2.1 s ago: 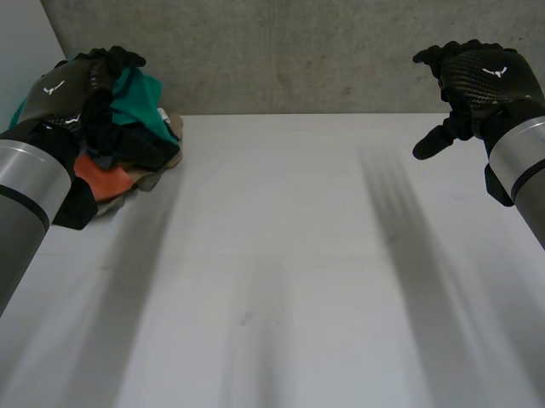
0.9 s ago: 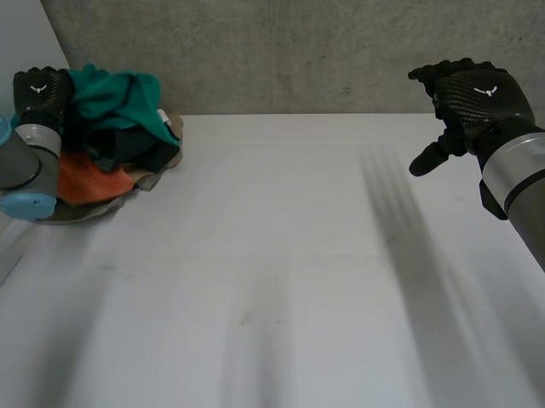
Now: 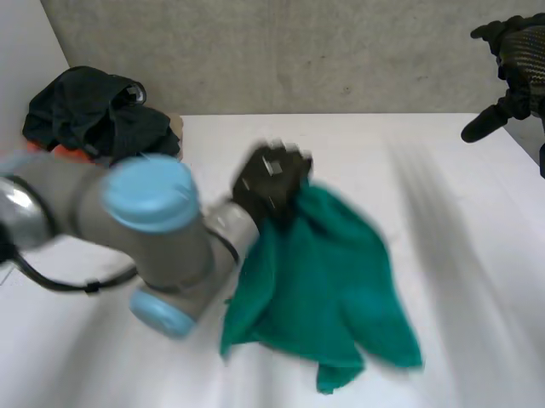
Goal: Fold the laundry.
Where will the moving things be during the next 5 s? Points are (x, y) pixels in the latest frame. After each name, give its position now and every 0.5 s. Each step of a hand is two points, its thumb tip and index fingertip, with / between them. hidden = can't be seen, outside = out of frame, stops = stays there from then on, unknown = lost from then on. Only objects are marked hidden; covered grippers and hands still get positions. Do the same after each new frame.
green towel: (318, 285) (305, 299) (314, 195) (323, 90) (320, 96) (341, 207) (349, 204) (349, 204) (334, 192) (349, 253) (353, 244)
left robot hand: (294, 212)/(308, 170) (227, 232)/(232, 141) outside outside (185, 107)/(190, 77) (200, 219)/(211, 179) (190, 188)/(201, 146) (192, 180)/(203, 140) (186, 178)/(195, 145) (169, 293)/(186, 255) (207, 206)/(216, 178)
right robot hand: (465, 138)/(473, 34) (420, 243)/(418, 167) outside outside (419, 109)/(407, 68) (424, 263)/(403, 200) (471, 263)/(452, 212) (466, 263)/(448, 223) (473, 229)/(460, 207) (543, 313)/(543, 276) (530, 234)/(508, 204)

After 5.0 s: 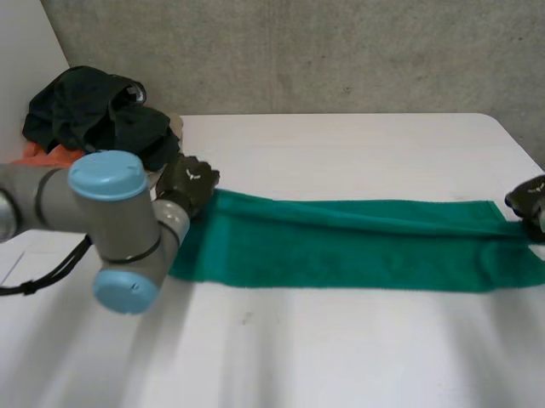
green towel: (353, 244) (358, 212) (345, 225) (349, 222) (356, 218) (340, 215) (324, 212) (308, 214) (291, 236) (288, 241) (288, 241)
left robot hand: (207, 206)/(216, 178) (224, 187)/(240, 132) (219, 203)/(237, 143) (221, 202)/(241, 139) (226, 198)/(249, 130) (227, 212)/(249, 149) (229, 227)/(249, 169) (218, 248)/(236, 196) (158, 298)/(171, 252) (148, 298)/(160, 256) (150, 285)/(163, 247)
right robot hand: (530, 234)/(508, 204) (522, 167)/(513, 98) (519, 238)/(502, 182) (500, 219)/(481, 171) (485, 172)/(468, 140) (463, 190)/(447, 158) (441, 208)/(425, 175) (424, 228)/(408, 194) (425, 253)/(408, 219) (425, 261)/(407, 226) (425, 264)/(406, 229)

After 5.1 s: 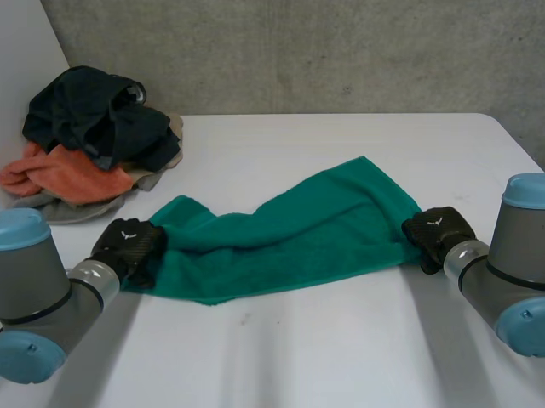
green towel: (288, 241) (292, 229) (307, 183) (332, 66) (320, 177) (306, 265) (285, 265) (285, 265) (288, 264) (295, 264) (310, 264)
left robot hand: (151, 283)/(163, 245) (140, 245)/(153, 213) (72, 134)/(85, 98) outside outside (142, 311)/(166, 275) (185, 241)/(198, 200) (200, 345)/(222, 276) (200, 364)/(222, 312) (192, 357)/(211, 309) (178, 313)/(196, 270)
right robot hand: (425, 265)/(406, 229) (443, 238)/(424, 204) (532, 104)/(513, 75) outside outside (480, 296)/(445, 265) (443, 225)/(427, 198) (439, 244)/(423, 216) (437, 255)/(420, 228) (450, 268)/(430, 240) (460, 248)/(439, 221)

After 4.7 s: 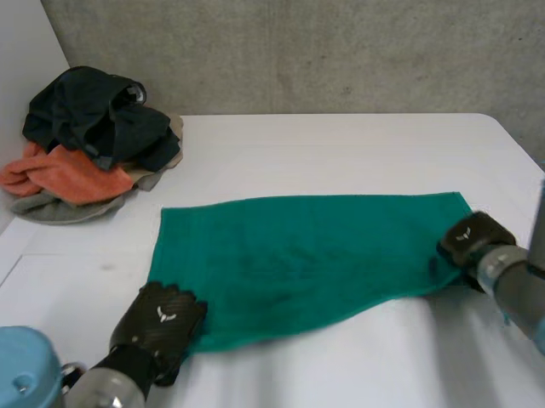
green towel: (300, 265) (316, 263) (326, 257) (328, 258) (328, 259) (328, 259) (413, 269) (356, 269) (342, 268) (334, 273) (332, 279)
left robot hand: (183, 361)/(204, 313) (175, 281)/(190, 242) (172, 228)/(191, 160) (190, 246)/(211, 182) (197, 241)/(218, 170) (200, 226)/(222, 143) (195, 224)/(217, 135) (222, 224)/(250, 132) (237, 225)/(268, 130) (282, 227)/(308, 132) (301, 284)/(309, 201)
right robot hand: (464, 279)/(440, 249) (457, 227)/(439, 202) (451, 178)/(432, 136) (454, 200)/(423, 146) (480, 236)/(454, 188) (511, 270)/(496, 234) (543, 196)/(532, 153) (362, 280)/(302, 221) (354, 262)/(316, 215) (372, 250)/(351, 182) (382, 284)/(361, 209)

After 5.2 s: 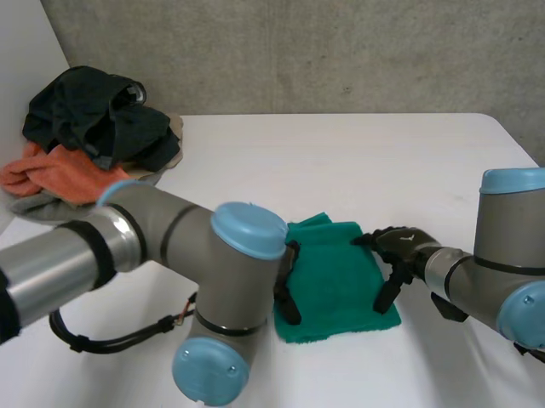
green towel: (332, 280) (327, 280) (326, 268) (438, 190) (516, 176) stops
dark shorts: (100, 121) (100, 121) (100, 121) (100, 121) (100, 121) (100, 121) (107, 118) (188, 180) (292, 277) (289, 277) (276, 164)
left robot hand: (295, 321)/(295, 246) (338, 235)/(396, 140) (359, 256)/(442, 159) (361, 246)/(448, 141) (359, 242)/(443, 138) (252, 175)/(297, 89) (111, 105)/(116, 56) (237, 181)/(261, 123) (341, 300)/(379, 231) (183, 251)/(199, 212) (78, 58)/(90, 42)
right robot hand: (379, 309)/(353, 241) (385, 326)/(369, 243) (379, 284)/(366, 242) (444, 197)/(443, 163) outside outside (429, 210)/(392, 132) (458, 213)/(430, 128) (436, 219)/(423, 142) (325, 258)/(320, 204) (364, 94)/(349, 54)

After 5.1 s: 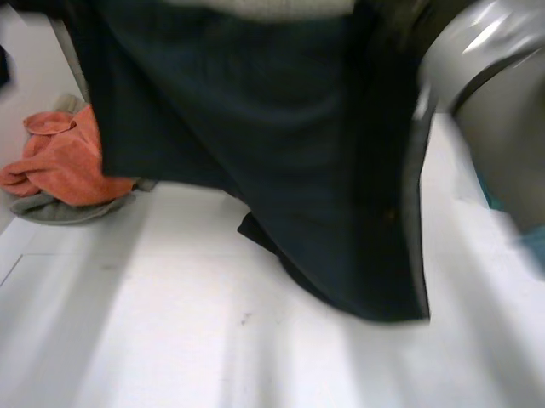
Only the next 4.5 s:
dark shorts: (272, 136) (273, 161) (274, 185) (274, 210) (274, 205) (273, 200) (279, 203) (296, 217) (313, 231) (317, 239)
left robot hand: (60, 13)/(72, 0) (98, 89)/(115, 68) (136, 166)/(158, 136) (174, 242)/(200, 204) (180, 245)/(201, 209) (186, 247)/(203, 214) (196, 236)/(210, 205) (214, 204)/(227, 174) (232, 173)/(244, 142) (239, 169)/(262, 101)
right robot hand: (379, 51)/(362, 13) (389, 114)/(368, 71) (399, 178)/(374, 129) (409, 241)/(381, 187) (396, 244)/(371, 197) (384, 247)/(362, 207) (382, 242)/(362, 208) (395, 225)/(379, 195) (408, 209)/(395, 183) (430, 236)/(409, 196)

